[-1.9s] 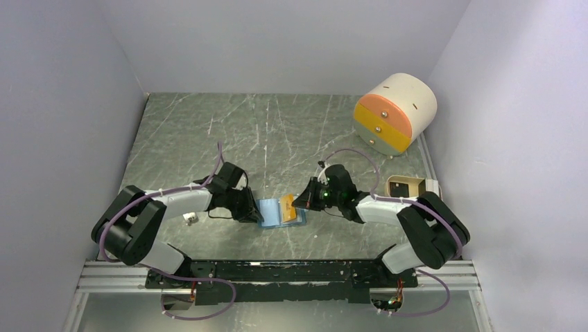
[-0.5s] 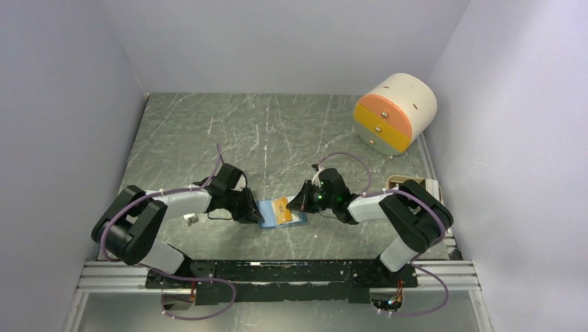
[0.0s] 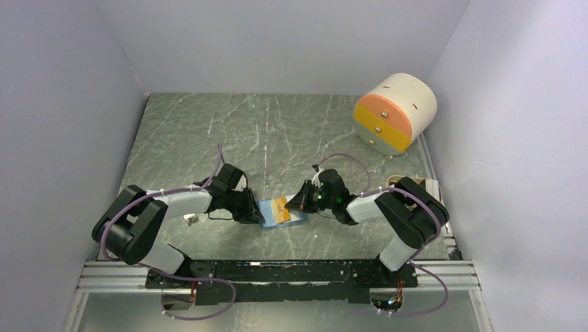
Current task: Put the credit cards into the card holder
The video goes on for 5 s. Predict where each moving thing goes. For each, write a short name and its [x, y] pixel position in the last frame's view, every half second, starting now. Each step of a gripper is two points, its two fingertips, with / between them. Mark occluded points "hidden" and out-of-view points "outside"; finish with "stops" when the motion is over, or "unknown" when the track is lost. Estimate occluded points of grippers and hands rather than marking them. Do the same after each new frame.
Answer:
robot's left gripper: [262, 222]/[264, 220] [264, 223]/[267, 221] [265, 221]/[271, 217] [266, 221]/[270, 218] [268, 218]/[268, 218] [266, 216]/[266, 216] [264, 217]/[264, 217] [264, 217]/[264, 217] [264, 217]/[264, 217] [264, 213]/[267, 211] [276, 209]/[280, 206]
robot's right gripper: [286, 206]/[286, 206] [283, 206]/[286, 207] [279, 207]/[284, 208] [276, 211]/[280, 211] [282, 205]/[287, 205] [299, 193]/[303, 193] [303, 199]/[309, 199] [298, 199]/[303, 198] [303, 199]/[303, 199] stops

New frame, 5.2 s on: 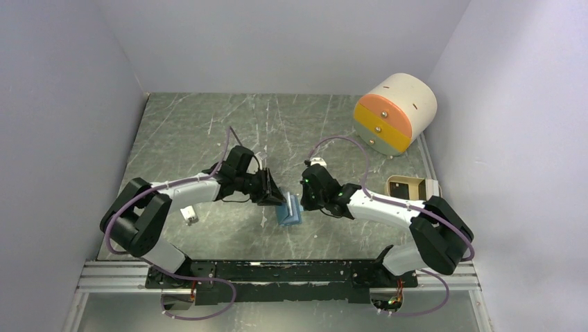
robot's left gripper: [282, 203]/[286, 201] [282, 199]/[286, 196] [281, 199]/[287, 196] [280, 198]/[286, 196] [284, 197]/[289, 195] [280, 193]/[281, 193] [279, 193]/[284, 191] [271, 188]/[273, 188] [277, 195]/[277, 195] [278, 202]/[278, 202] [280, 203]/[281, 203]

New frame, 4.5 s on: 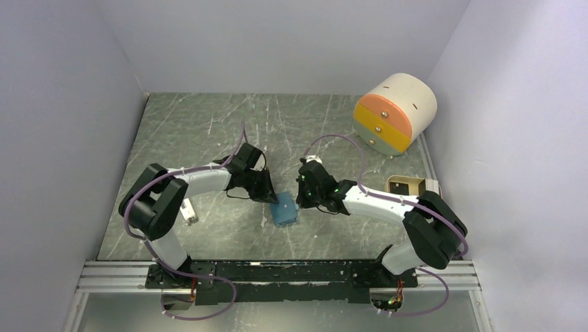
robot's right gripper: [298, 200]/[298, 200] [291, 201]/[291, 201] [289, 205]/[289, 205] [287, 206]/[287, 206] [287, 206]/[288, 206] [283, 199]/[285, 198] [291, 197]/[294, 197] [291, 203]/[292, 203] [289, 205]/[290, 205] [290, 204]/[292, 204] [291, 201]/[294, 201]

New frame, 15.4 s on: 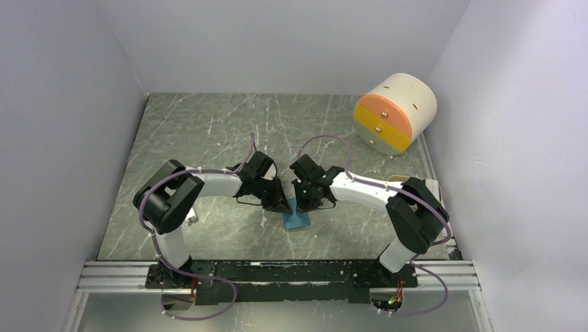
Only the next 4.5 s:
robot's left gripper: [292, 213]/[292, 213] [292, 213]/[292, 213] [292, 213]/[292, 213] [287, 212]/[287, 211] [277, 201]/[277, 201] [276, 207]/[276, 207] [290, 208]/[290, 208] stops

